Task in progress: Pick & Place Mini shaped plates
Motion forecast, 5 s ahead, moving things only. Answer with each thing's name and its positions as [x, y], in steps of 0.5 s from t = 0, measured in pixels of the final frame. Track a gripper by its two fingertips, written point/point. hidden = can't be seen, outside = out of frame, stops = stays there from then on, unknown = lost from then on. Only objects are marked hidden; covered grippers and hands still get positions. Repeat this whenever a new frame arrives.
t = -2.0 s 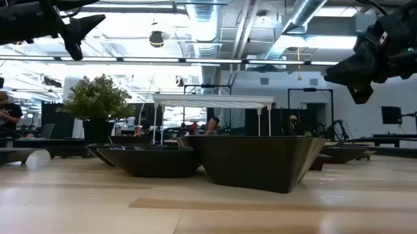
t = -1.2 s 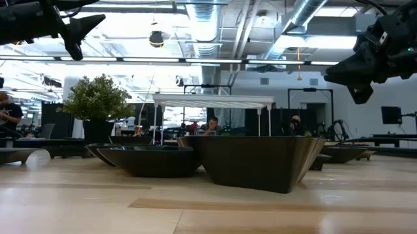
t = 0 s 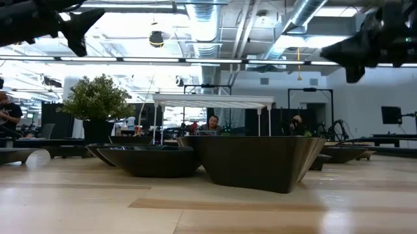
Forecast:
robot's left gripper: [103, 23]/[94, 9] [132, 61]/[126, 51] [138, 39]/[134, 27] [138, 35]/[134, 24] [140, 33]/[137, 22] [157, 73]/[156, 65] [158, 68]/[157, 60] [158, 67]/[157, 58] [159, 64]/[157, 55] stops
robot's right gripper: [319, 52]/[317, 56] outside [323, 13]/[324, 17] [281, 60]/[282, 63] [262, 86]/[263, 88] [256, 108]/[257, 109] [251, 120]/[254, 122] [261, 126]/[264, 128] [260, 124]/[264, 128] [258, 123]/[261, 126] [259, 126]/[262, 129]

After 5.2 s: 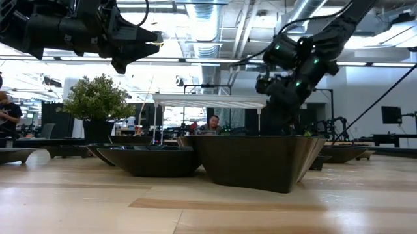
black square mini dish: hidden hidden hidden hidden hidden hidden [263, 130] [245, 91] [241, 73] [247, 86] [249, 93]
robot's left gripper: [159, 61]/[157, 52] [159, 59]/[157, 50] [159, 59]/[157, 50] [159, 59]/[157, 50] [159, 59]/[157, 50] [159, 59]/[157, 50] [159, 59]/[157, 50] [159, 58]/[157, 49] [159, 56]/[158, 46] stops
robot's right gripper: [258, 138]/[261, 140] [254, 146]/[257, 147] [255, 144]/[257, 145] [257, 145]/[258, 146] [257, 145]/[258, 146] [259, 143]/[259, 143] [254, 128]/[254, 128] [239, 86]/[239, 86] [240, 63]/[240, 63] [253, 88]/[253, 88] [254, 92]/[254, 92]

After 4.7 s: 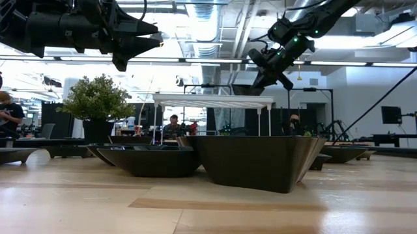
robot's left gripper: [159, 55]/[158, 44] [159, 54]/[158, 43] [159, 54]/[158, 43] [155, 65]/[153, 56] [160, 40]/[154, 27] [177, 35]/[173, 25] [167, 36]/[159, 25] [155, 65]/[147, 55] [151, 67]/[142, 57] stops
robot's right gripper: [252, 90]/[252, 90] [254, 93]/[254, 93] [251, 89]/[255, 92] [261, 46]/[265, 48] [258, 29]/[259, 32] [264, 42]/[263, 45] [265, 56]/[263, 60] [246, 81]/[244, 86] [253, 104]/[253, 109] [262, 93]/[261, 102] [257, 90]/[256, 105]

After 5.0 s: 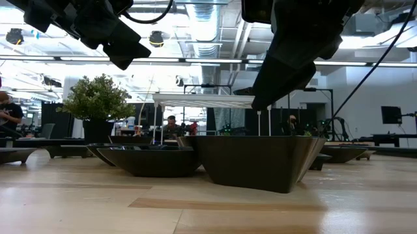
black square mini dish: [255, 162] [255, 162] [255, 162] [254, 163] [253, 165] [254, 165] [267, 132] [260, 77] [237, 38] [239, 57] [241, 77]
robot's left gripper: [150, 70]/[141, 59] [150, 69]/[141, 59] [150, 69]/[141, 59] [150, 69]/[141, 59] [151, 68]/[141, 58] [151, 68]/[141, 58] [151, 68]/[141, 58] [151, 68]/[141, 58] [152, 66]/[143, 55] [153, 65]/[143, 53] [159, 51]/[151, 43]
robot's right gripper: [257, 90]/[256, 105] [259, 124]/[258, 133] [260, 127]/[260, 135] [260, 131]/[260, 139] [264, 138]/[263, 146] [264, 141]/[264, 144] [268, 139]/[268, 140] [252, 49]/[252, 49] [246, 34]/[246, 34] [253, 51]/[253, 51] [249, 73]/[249, 73]

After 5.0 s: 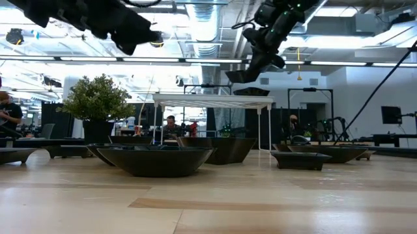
black square mini dish: [241, 77] [246, 78] [249, 82] [250, 87] [251, 93] stops
robot's left gripper: [159, 51]/[151, 43] [155, 34]/[147, 23] [155, 34]/[147, 23] [155, 34]/[147, 22] [154, 38]/[146, 26] [152, 44]/[144, 33] [152, 44]/[144, 32] [152, 43]/[145, 31] [150, 50]/[142, 39] [137, 75]/[128, 67] [131, 87]/[122, 79]
robot's right gripper: [249, 73]/[249, 73] [254, 75]/[254, 75] [255, 76]/[255, 76] [254, 76]/[256, 78] [255, 64]/[258, 65] [259, 51]/[260, 53] [274, 80]/[275, 82] [275, 83]/[276, 85] [289, 56]/[283, 60] [287, 67]/[281, 70] [285, 65]/[280, 69]

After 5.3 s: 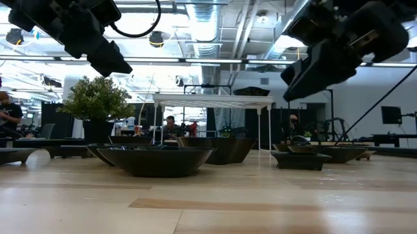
robot's left gripper: [132, 85]/[123, 77] [133, 84]/[124, 75] [133, 83]/[125, 74] [133, 82]/[125, 74] [134, 82]/[125, 74] [134, 82]/[126, 73] [134, 81]/[126, 73] [135, 80]/[126, 72] stops
robot's right gripper: [292, 95]/[286, 98] [257, 103]/[252, 104] [237, 123]/[231, 122] [234, 124]/[229, 123] [240, 127]/[234, 126] [244, 130]/[237, 128] [244, 132]/[237, 130] [245, 134]/[238, 131] [245, 134]/[238, 132] [241, 161]/[234, 157] [239, 157]/[233, 153]

